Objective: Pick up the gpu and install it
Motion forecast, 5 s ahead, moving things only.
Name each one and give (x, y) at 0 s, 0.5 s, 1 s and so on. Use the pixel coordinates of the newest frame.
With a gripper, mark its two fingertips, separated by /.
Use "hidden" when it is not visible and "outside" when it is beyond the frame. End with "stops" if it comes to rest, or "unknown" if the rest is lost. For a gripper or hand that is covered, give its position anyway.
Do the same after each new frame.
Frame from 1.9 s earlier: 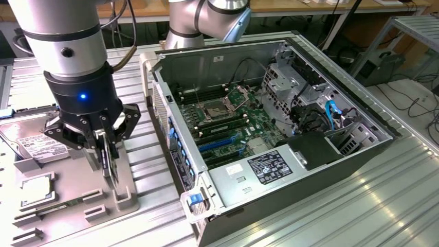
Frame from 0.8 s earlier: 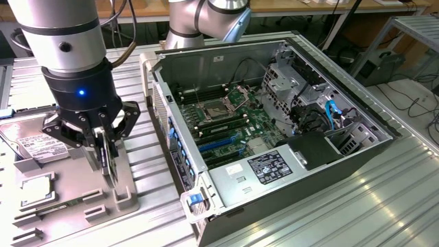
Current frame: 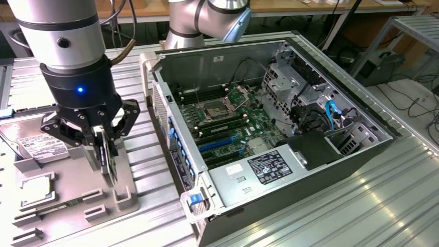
graphics card with black fan: (106, 156) (106, 155) (105, 153) (104, 152) (104, 152) (104, 151) (103, 150) (103, 149) (102, 147) (101, 145) (100, 144)
gripper: (114, 154)/(102, 156) (113, 153)/(102, 155) (113, 151)/(101, 154) (112, 150)/(100, 153) (112, 149)/(100, 152) (112, 149)/(100, 152) (111, 148)/(99, 151) (111, 147)/(99, 150) (110, 145)/(98, 148) stops

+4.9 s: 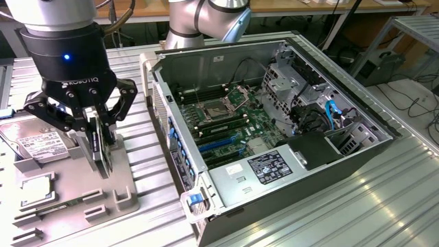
graphics card with black fan: (100, 144) (100, 143) (99, 141) (98, 139) (97, 138) (96, 136) (96, 135) (95, 133) (94, 132) (93, 130) (92, 128)
gripper: (109, 143)/(96, 146) (108, 142)/(96, 145) (108, 140)/(95, 143) (107, 139)/(94, 142) (106, 137)/(93, 140) (106, 136)/(93, 139) (106, 136)/(92, 139) (105, 135)/(91, 138) (104, 133)/(90, 136) (104, 132)/(90, 135) (103, 130)/(88, 133)

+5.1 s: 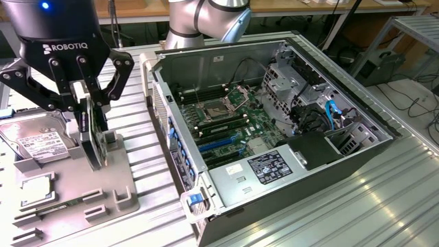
graphics card with black fan: (92, 128) (90, 121) (90, 113) (89, 106) (89, 102) (94, 98) (103, 95) (112, 92) (120, 91) (128, 90) (136, 88)
gripper: (102, 129)/(88, 132) (98, 120)/(84, 122) (98, 114)/(83, 117) (98, 106)/(83, 110) (99, 105)/(84, 109) (99, 99)/(85, 102) (111, 97)/(97, 100) (126, 93)/(112, 96) (134, 92)/(121, 95) (140, 91)/(127, 94) (144, 90)/(131, 93)

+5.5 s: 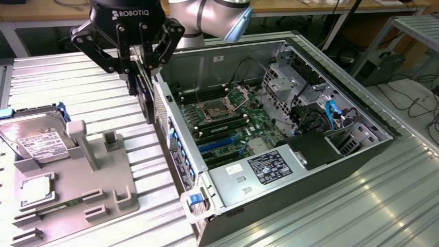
graphics card with black fan: (143, 87) (147, 86) (151, 86) (156, 85) (161, 84) (166, 84) (171, 83) (175, 83) (180, 82) (184, 82) (188, 81)
gripper: (148, 90)/(136, 92) (151, 89)/(139, 92) (154, 89)/(142, 91) (157, 88)/(145, 90) (163, 87)/(152, 89) (167, 86)/(155, 89) (171, 86)/(160, 88) (176, 85)/(165, 87) (180, 84)/(169, 86) (183, 83)/(173, 86) (187, 83)/(176, 85)

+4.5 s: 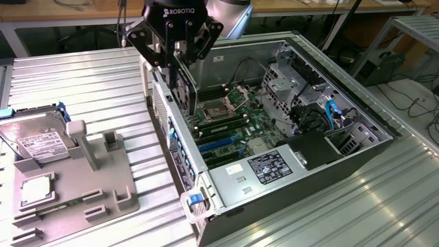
graphics card with black fan: (184, 82) (188, 81) (192, 80) (195, 80) (199, 79) (202, 79) (212, 77) (221, 76) (225, 75) (230, 74) (235, 74)
gripper: (183, 83)/(173, 86) (187, 83)/(176, 85) (191, 82)/(180, 84) (195, 81)/(185, 84) (197, 81)/(187, 83) (200, 81)/(190, 83) (207, 79)/(197, 82) (220, 77)/(211, 79) (226, 76)/(217, 78) (230, 76)/(220, 77) (233, 75)/(224, 77)

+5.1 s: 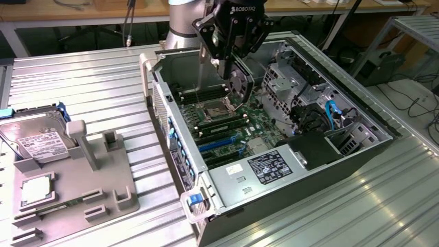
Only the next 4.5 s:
graphics card with black fan: (236, 73) (240, 73) (244, 72) (248, 71) (253, 71) (257, 70) (262, 69) (266, 68) (271, 67) (274, 66)
gripper: (233, 75)/(224, 77) (238, 74)/(229, 76) (241, 74)/(232, 75) (246, 73)/(237, 75) (250, 72)/(242, 74) (256, 71)/(248, 73) (259, 70)/(251, 72) (263, 70)/(255, 71) (267, 69)/(260, 71) (272, 68)/(264, 70)

